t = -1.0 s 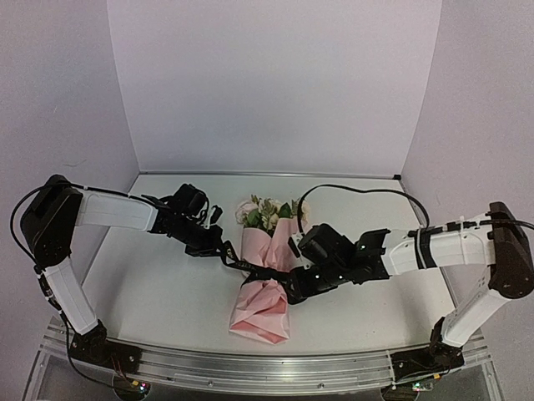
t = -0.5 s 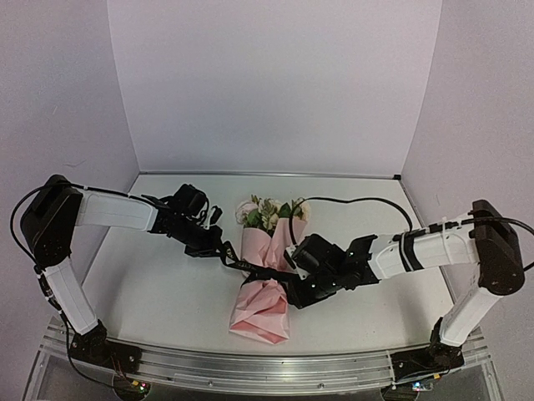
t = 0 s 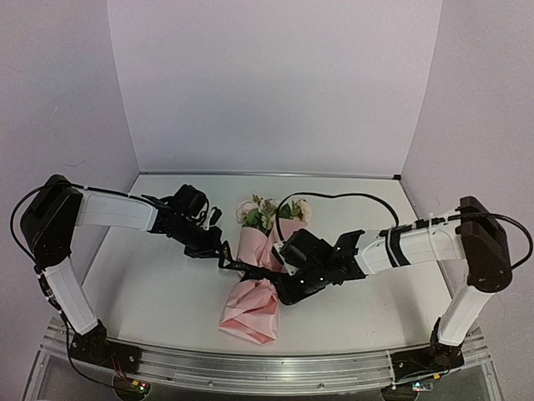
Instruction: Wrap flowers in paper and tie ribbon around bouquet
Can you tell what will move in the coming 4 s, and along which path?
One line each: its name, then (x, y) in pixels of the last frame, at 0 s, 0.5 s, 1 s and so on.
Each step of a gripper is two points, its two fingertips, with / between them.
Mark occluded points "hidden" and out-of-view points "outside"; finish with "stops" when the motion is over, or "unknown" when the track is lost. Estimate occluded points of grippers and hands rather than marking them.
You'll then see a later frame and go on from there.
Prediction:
pink wrapped bouquet: (260, 269) (260, 269) (263, 269) (264, 267) (263, 264) (268, 263) (273, 264) (276, 264) (279, 264)
black printed ribbon: (250, 271) (250, 270) (252, 271) (249, 270) (248, 267) (251, 266) (257, 268) (262, 270) (267, 272)
left gripper: (226, 250)/(224, 255) (218, 248)/(216, 253) (210, 251)/(207, 256) (198, 252)/(195, 257) (190, 250)/(188, 255) (194, 245)/(191, 250) (202, 237)/(195, 243) (211, 227)/(194, 234) (218, 218)/(194, 227)
right gripper: (272, 280)/(275, 284) (280, 281)/(283, 285) (289, 281)/(291, 284) (295, 279)/(297, 283) (297, 277)/(299, 282) (303, 278)/(305, 282) (308, 274)/(311, 280) (313, 265)/(317, 273) (316, 257)/(323, 267)

